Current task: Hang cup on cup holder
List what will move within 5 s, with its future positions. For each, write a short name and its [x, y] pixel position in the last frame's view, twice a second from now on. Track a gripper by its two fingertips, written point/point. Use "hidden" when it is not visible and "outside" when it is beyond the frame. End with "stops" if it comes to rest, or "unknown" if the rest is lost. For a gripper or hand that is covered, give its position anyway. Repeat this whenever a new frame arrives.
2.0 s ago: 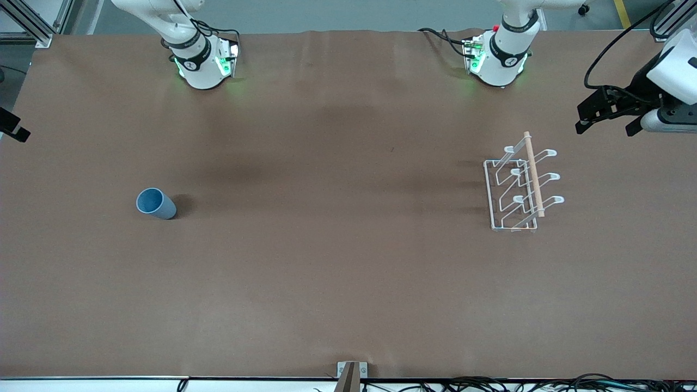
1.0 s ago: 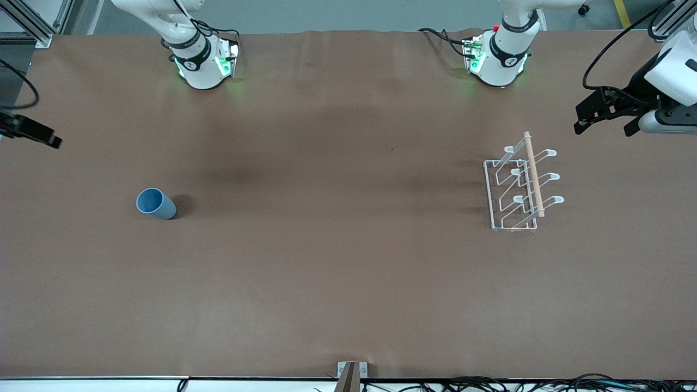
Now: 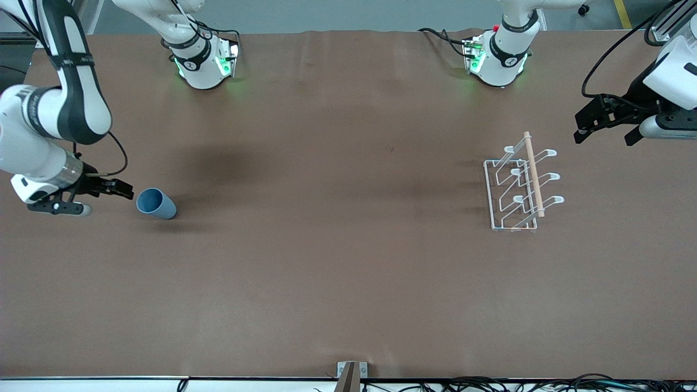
blue cup: [156, 204] [156, 204] [156, 204] [155, 204] [150, 203] [164, 199] [224, 186] [287, 160] [322, 144] [332, 139] [342, 134]
robot's left gripper: [577, 140]/[624, 142] [573, 142]/[620, 144] [573, 144]/[620, 146] [573, 144]/[620, 146] [572, 144]/[618, 146] [569, 143]/[615, 146] [564, 143]/[611, 145] [557, 138]/[604, 144] [524, 132]/[566, 151] [489, 120]/[520, 149] [440, 92]/[456, 127]
robot's right gripper: [100, 193]/[130, 196] [115, 205]/[144, 206] [126, 205]/[151, 205] [137, 205]/[145, 205] [139, 203]/[140, 203] [141, 202]/[143, 202] [214, 187]/[215, 187] [281, 158]/[282, 158] [319, 145]/[320, 145] [330, 137]/[331, 137] [333, 135]/[334, 135]

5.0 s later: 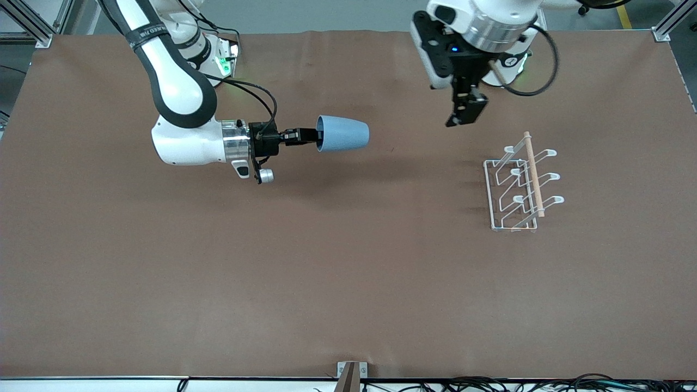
blue cup: [343, 134] [343, 134] [343, 134] [343, 134] [343, 133] [343, 133] [343, 132] [355, 132] [402, 138] [449, 145] [487, 157]
robot's left gripper: [436, 90]/[451, 125] [390, 83]/[397, 119] [358, 102]/[365, 139] [346, 108]/[353, 143] [341, 117]/[346, 151] [344, 123]/[351, 153] [344, 126]/[350, 150] [347, 126]/[353, 150] [382, 132]/[389, 157] [450, 133]/[458, 157] [509, 146]/[516, 170]
robot's right gripper: [333, 135]/[334, 135] [334, 134]/[334, 134] [333, 134]/[334, 134] [334, 133]/[334, 133] [334, 133]/[334, 133] [335, 132]/[335, 132] [334, 133]/[335, 133] [333, 131]/[337, 130] [315, 126]/[322, 126] [245, 152]/[258, 151] [137, 176]/[163, 178]

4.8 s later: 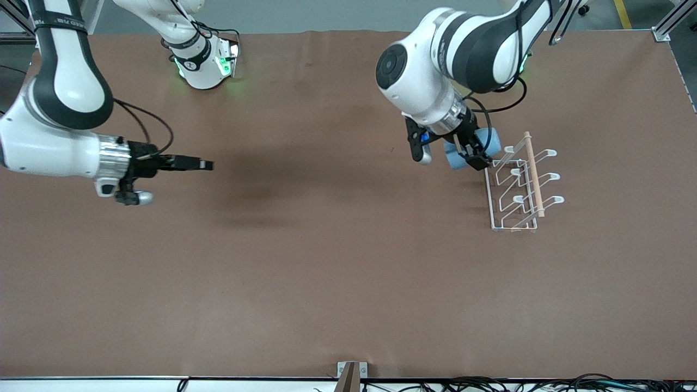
blue cup: [473, 148] [502, 167] [530, 186] [529, 194] [524, 197] [516, 200] [506, 204] [506, 204] [505, 205] hidden [505, 205]
robot's left gripper: [483, 138]/[490, 162] [524, 159]/[529, 184] [544, 177]/[545, 202] [546, 183]/[545, 209] [542, 185]/[541, 210] [537, 186]/[536, 210] [537, 184]/[539, 214] [538, 173]/[546, 204] [553, 164]/[579, 192] [528, 172]/[570, 190] [566, 153]/[619, 163]
robot's right gripper: [192, 166]/[210, 166] [90, 185]/[123, 187] [18, 147]/[59, 154] outside/[29, 126] outside/[28, 136] outside/[26, 134] outside/[35, 135] outside/[34, 135] outside/[34, 135] outside/[29, 135] outside/[27, 136]

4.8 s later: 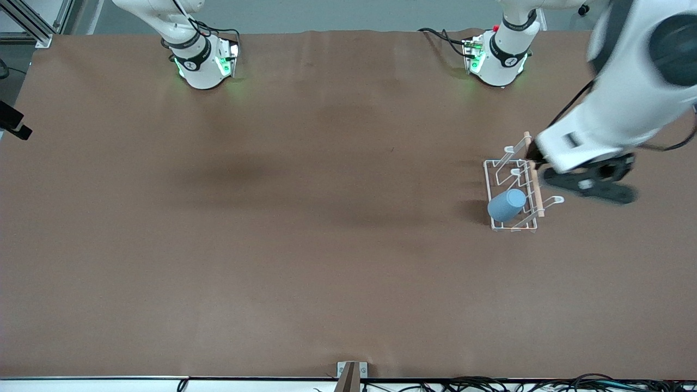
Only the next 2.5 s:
robot's left gripper: [538, 166]/[587, 178] [582, 116]/[635, 124] [581, 93]/[631, 99] [578, 122]/[628, 127] [574, 131]/[623, 135] unknown

